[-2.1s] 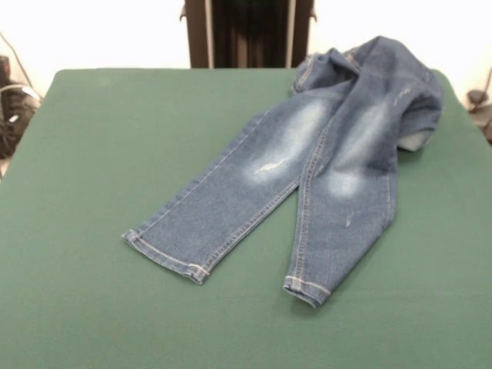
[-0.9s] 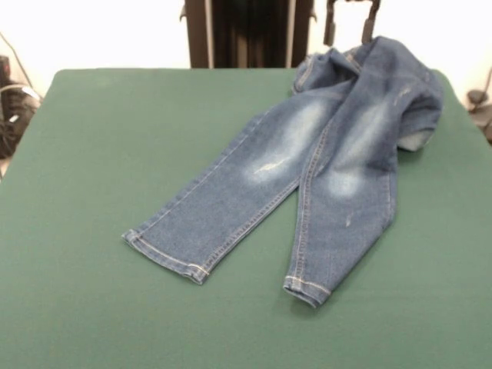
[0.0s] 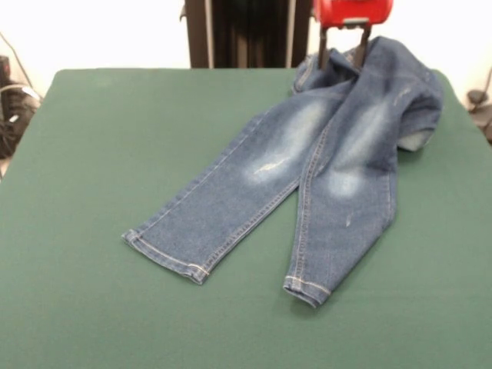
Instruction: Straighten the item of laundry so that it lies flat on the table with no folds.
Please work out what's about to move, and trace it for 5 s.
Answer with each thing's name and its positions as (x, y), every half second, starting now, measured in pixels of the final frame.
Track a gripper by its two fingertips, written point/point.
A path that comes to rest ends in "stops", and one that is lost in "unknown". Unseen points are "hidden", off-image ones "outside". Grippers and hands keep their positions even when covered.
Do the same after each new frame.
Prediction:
gripper: (360, 72)/(334, 73) (358, 79)/(332, 81) (353, 85)/(327, 86) (346, 87)/(320, 87) (345, 87)/(319, 87) (341, 88)/(315, 89) (334, 102)/(308, 102) (343, 96)/(318, 96) (353, 92)/(327, 93) (357, 92)/(331, 93) (357, 92)/(331, 93)

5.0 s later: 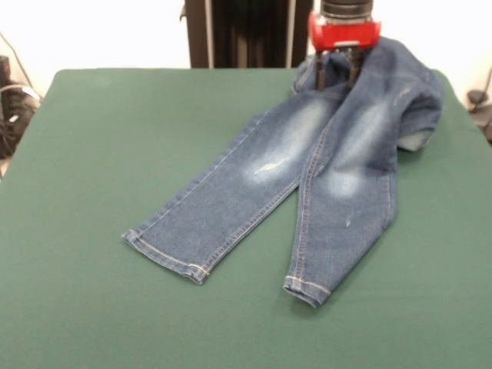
gripper: (357, 92)/(331, 93) (353, 92)/(328, 94) (337, 96)/(311, 97) (337, 104)/(310, 105) (334, 130)/(306, 130) (305, 154)/(276, 153) (282, 162)/(253, 161) (287, 173)/(259, 172) (288, 178)/(260, 177) (278, 175)/(251, 173) (267, 182)/(239, 179)

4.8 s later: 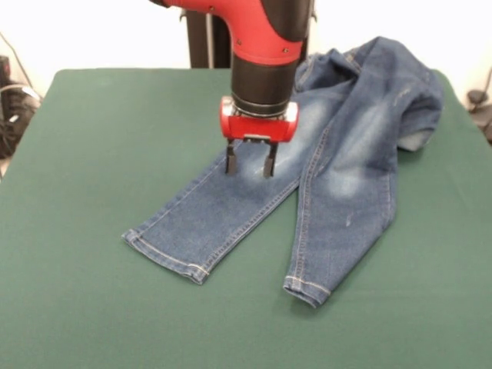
gripper: (269, 180)/(242, 177) (265, 186)/(238, 183) (265, 187)/(238, 184) (265, 188)/(238, 185) (264, 189)/(237, 187) (246, 190)/(240, 190) (242, 190)/(242, 190) stops

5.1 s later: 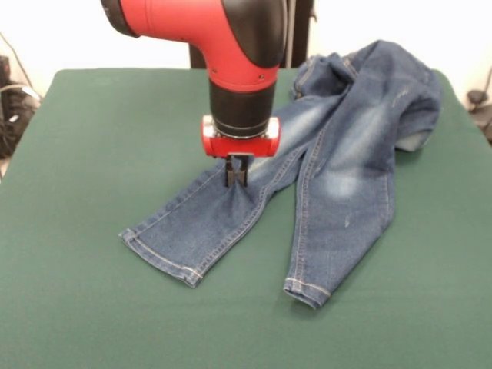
blue denim jeans: (314, 165) (314, 165) (314, 165) (314, 165) (314, 165) (314, 165) (313, 166) (311, 167) (291, 179) (265, 194) (248, 201)
gripper: (242, 191)/(242, 191) (241, 191)/(241, 191) (241, 191)/(241, 191) (241, 192)/(241, 192) (241, 192)/(241, 192) (240, 193)/(240, 193) (240, 192)/(240, 192) (236, 192)/(236, 192) (198, 210)/(198, 210) (156, 225)/(156, 225) (127, 248)/(127, 248)

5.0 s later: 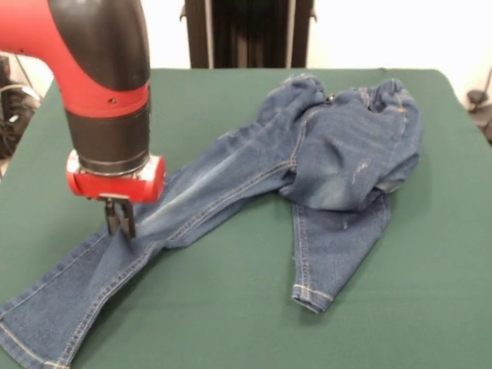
gripper: (127, 247)/(127, 247) (136, 255)/(115, 252) (139, 257)/(108, 253) (140, 257)/(109, 253) (143, 249)/(109, 246) (173, 231)/(138, 228) (234, 219)/(199, 219) (266, 220)/(231, 221) (277, 222)/(243, 223) (304, 227)/(269, 229) (342, 236)/(310, 239)

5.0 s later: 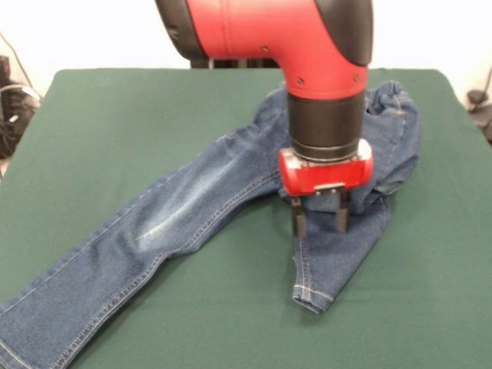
blue denim jeans: (244, 205) (245, 205) (244, 206) (244, 207) (244, 208) (246, 212) (250, 217) (252, 220) stops
gripper: (344, 236)/(312, 239) (364, 241)/(334, 245) (352, 250)/(335, 252) (343, 254)/(343, 254) (344, 258)/(344, 258) (349, 267)/(349, 267) (360, 286)/(360, 286) (365, 297)/(365, 297) (367, 306)/(367, 306) (365, 312)/(365, 312) (373, 289)/(373, 289)

